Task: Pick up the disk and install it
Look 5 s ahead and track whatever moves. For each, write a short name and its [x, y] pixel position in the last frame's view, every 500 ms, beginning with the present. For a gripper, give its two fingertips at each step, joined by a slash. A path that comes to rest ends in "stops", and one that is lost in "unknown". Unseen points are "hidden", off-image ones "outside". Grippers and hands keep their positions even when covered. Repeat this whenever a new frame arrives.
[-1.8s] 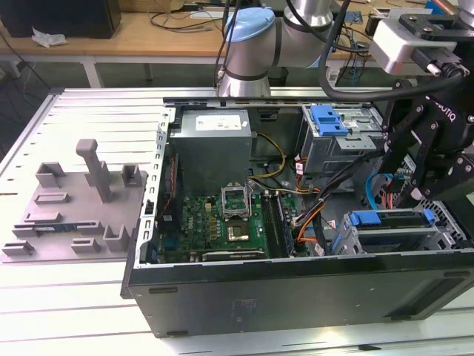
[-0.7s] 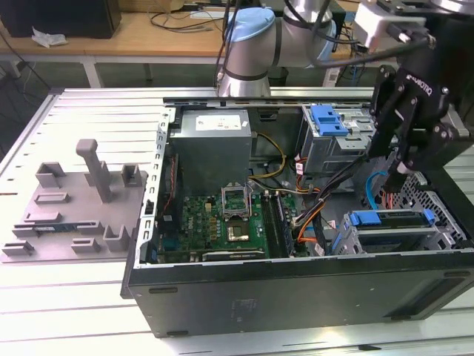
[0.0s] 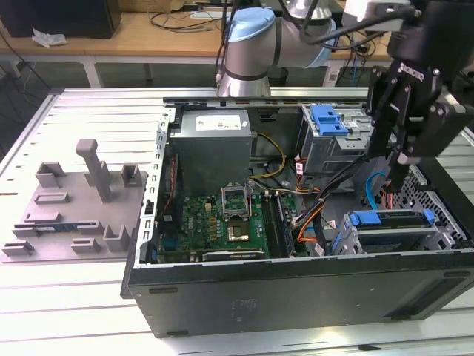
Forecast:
gripper: [375, 156]/[393, 177] [369, 141]/[386, 158] [378, 139]/[396, 156] [389, 139]/[409, 156] [402, 139]/[422, 155] [399, 141]/[415, 157] [403, 144]/[419, 158] [407, 141]/[422, 155] [410, 144]/[425, 157] [413, 148]/[427, 160] [409, 152]/[420, 163]

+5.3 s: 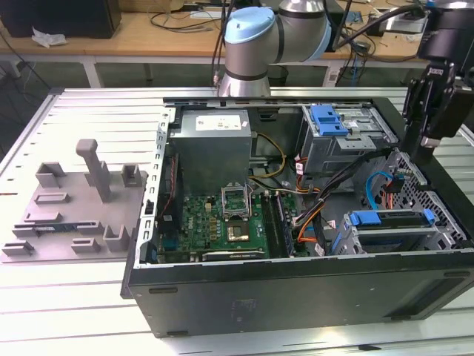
gripper: [406, 152]/[417, 162] [407, 153]/[416, 160] [406, 157]/[413, 161] [406, 160]/[412, 164] [403, 162]/[410, 167] [401, 165]/[408, 169] [401, 166]/[408, 171] [401, 167]/[408, 171] [398, 168]/[406, 172] stops

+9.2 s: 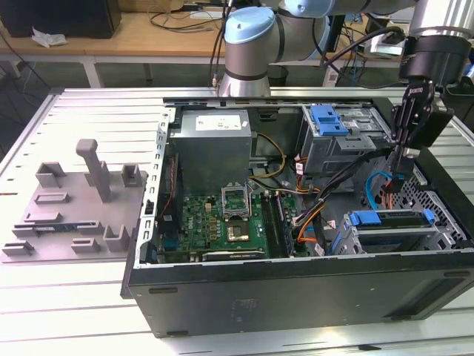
gripper: [399, 172]/[401, 173] [401, 172]/[403, 173] [401, 173]/[402, 174] [402, 176]/[404, 177] [405, 178]/[408, 180] [408, 180]/[410, 182] [406, 183]/[409, 185] [405, 185]/[407, 187] [408, 188]/[410, 190] [408, 188]/[410, 191] [404, 185]/[406, 188]

